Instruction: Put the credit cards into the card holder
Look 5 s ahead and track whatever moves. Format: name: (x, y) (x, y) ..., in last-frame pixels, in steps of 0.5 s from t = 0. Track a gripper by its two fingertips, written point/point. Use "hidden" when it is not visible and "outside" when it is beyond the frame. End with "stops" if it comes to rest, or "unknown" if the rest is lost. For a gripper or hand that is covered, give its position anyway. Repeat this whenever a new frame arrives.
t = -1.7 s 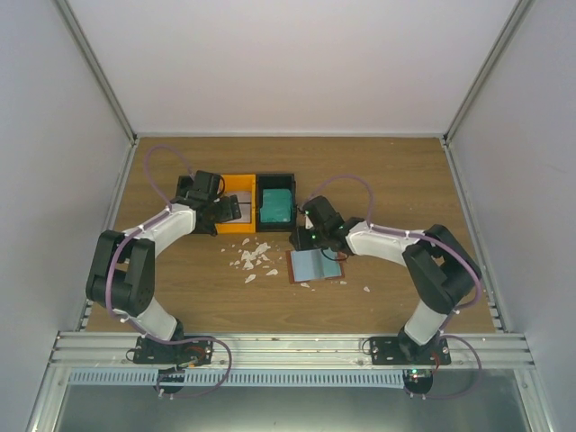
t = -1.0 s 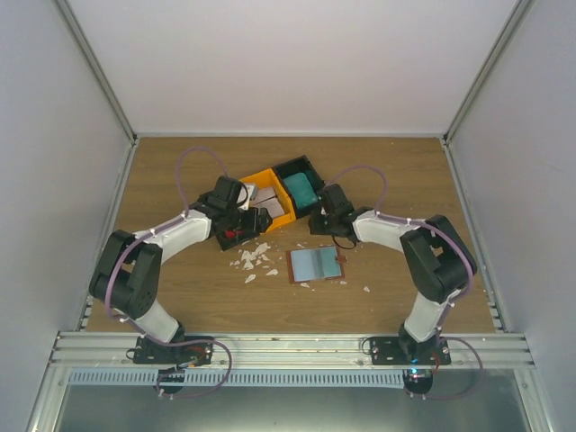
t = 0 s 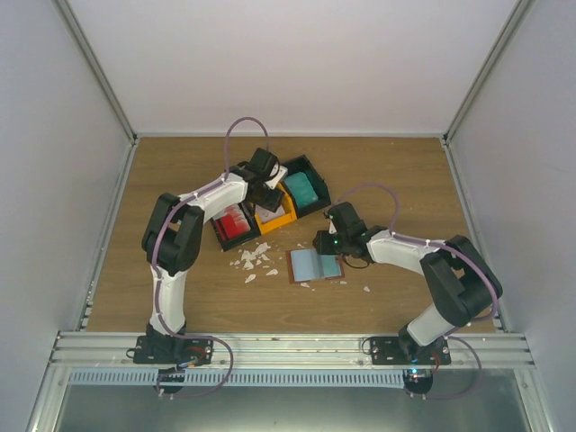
white card with red pattern: (269, 206) (269, 207) (270, 208) (269, 211) (270, 214) hidden hidden hidden hidden (275, 208) (286, 194)
robot's left gripper: (266, 198)/(281, 204) (273, 206)/(285, 213) (271, 206)/(284, 214) (275, 210)/(284, 216) (275, 216)/(284, 221) (278, 222)/(287, 227) (279, 226)/(290, 232) (273, 222)/(288, 230) (277, 224)/(279, 226) (276, 208)/(276, 208) (282, 185)/(283, 185)
robot's right gripper: (313, 243)/(325, 243) (313, 243)/(324, 243) (313, 244)/(324, 244) (311, 241)/(322, 241) (307, 233)/(318, 233) (308, 233)/(319, 233) (308, 233)/(319, 233) (308, 232)/(319, 232) (307, 227)/(318, 227) (307, 214)/(321, 214) (313, 199)/(331, 194)

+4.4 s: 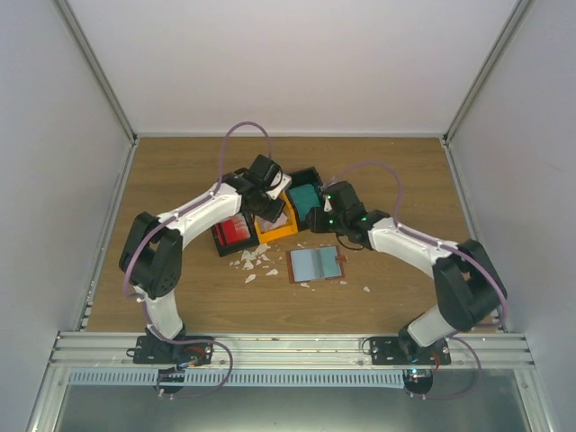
white card with red pattern: (273, 212) (283, 192) (299, 204) (301, 212) (303, 221) (313, 238) (323, 253) (320, 263) stops
robot's left gripper: (276, 212)/(276, 212) (280, 185)/(281, 185) (291, 197)/(291, 197) (294, 204)/(294, 204) (290, 211)/(294, 212) (276, 252)/(290, 252) (281, 266)/(298, 266) (284, 266)/(299, 267) (282, 265)/(295, 266) stops
robot's right gripper: (307, 217)/(320, 217) (314, 199)/(333, 194) (308, 208)/(313, 204) (309, 217)/(309, 216) (309, 220)/(309, 220) (322, 246)/(323, 246) (332, 255)/(332, 255) (324, 264)/(325, 264) stops

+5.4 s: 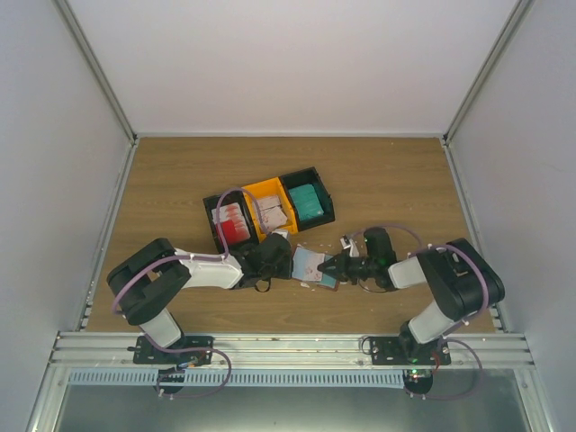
robot's left gripper: (287, 263)/(293, 263) (288, 263)/(293, 263) (288, 263)/(292, 263) (287, 263)/(291, 263) (294, 270)/(298, 270) (291, 274)/(298, 275) (293, 276)/(300, 276) (295, 276)/(302, 277) (293, 240)/(313, 248) (286, 201)/(304, 217) (276, 198)/(287, 208)
robot's right gripper: (318, 268)/(319, 268) (314, 265)/(315, 265) (309, 264)/(310, 265) (307, 264)/(310, 267) (305, 261)/(315, 266) (308, 256)/(325, 260) (308, 262)/(324, 264) (306, 265)/(322, 265) (315, 236)/(335, 236) (326, 231)/(345, 231) (320, 237)/(338, 238)

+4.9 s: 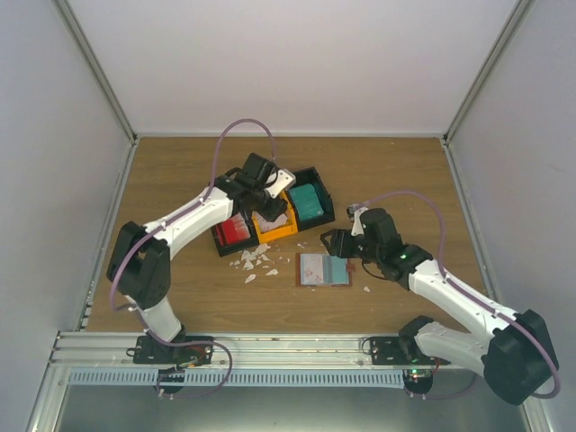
robot's left gripper: (274, 200)/(286, 210) (271, 204)/(281, 212) (270, 207)/(281, 216) (274, 211)/(277, 213) (277, 213)/(278, 214) (275, 213)/(279, 217) (277, 217)/(279, 219) (277, 217)/(279, 219) (278, 220)/(280, 222) (279, 222)/(282, 224) (281, 231)/(287, 236)
robot's right gripper: (322, 237)/(339, 237) (320, 239)/(337, 240) (319, 241)/(336, 242) (319, 241)/(336, 242) (319, 243)/(336, 244) (320, 245)/(337, 246) (317, 246)/(333, 247) (304, 238)/(319, 237) stops

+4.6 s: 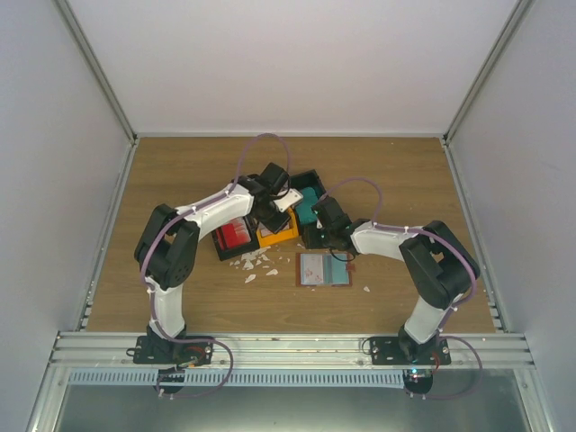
white card with red pattern: (274, 224) hidden hidden hidden (275, 223) (276, 213) (283, 199) (296, 207) (298, 211) (299, 215) (297, 228)
robot's left gripper: (280, 224)/(284, 228) (280, 231)/(287, 237) (277, 227)/(289, 238) (280, 232)/(284, 236) (282, 229)/(282, 229) (279, 195)/(279, 195) (280, 193)/(280, 193) (291, 205)/(291, 206) (294, 210)/(294, 210) (291, 227)/(291, 228) (288, 240)/(288, 240)
robot's right gripper: (303, 237)/(318, 237) (303, 237)/(318, 237) (303, 237)/(318, 237) (303, 237)/(318, 237) (303, 236)/(318, 236) (303, 221)/(320, 220) (314, 221)/(327, 211) (311, 229)/(315, 220) (305, 223)/(306, 223) (304, 224)/(304, 224) (313, 230)/(324, 229)

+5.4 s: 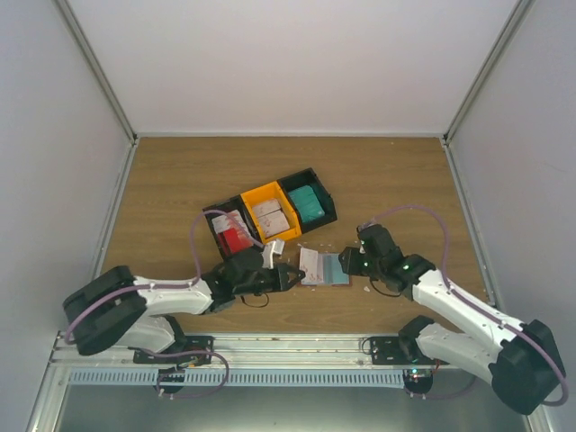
white card with red pattern: (309, 266) (313, 267) (316, 267) (318, 267) (319, 267) stops
robot's left gripper: (304, 274)/(304, 274) (310, 274)/(311, 274) (312, 274)/(313, 274) (316, 274)/(316, 274) (317, 274)/(317, 274) (318, 275)/(318, 275) (318, 279)/(318, 278) (320, 279)/(320, 279) (324, 278)/(324, 278) (325, 281)/(329, 279) (319, 286)/(331, 283)
robot's right gripper: (339, 257)/(354, 259) (343, 278)/(357, 279) stops

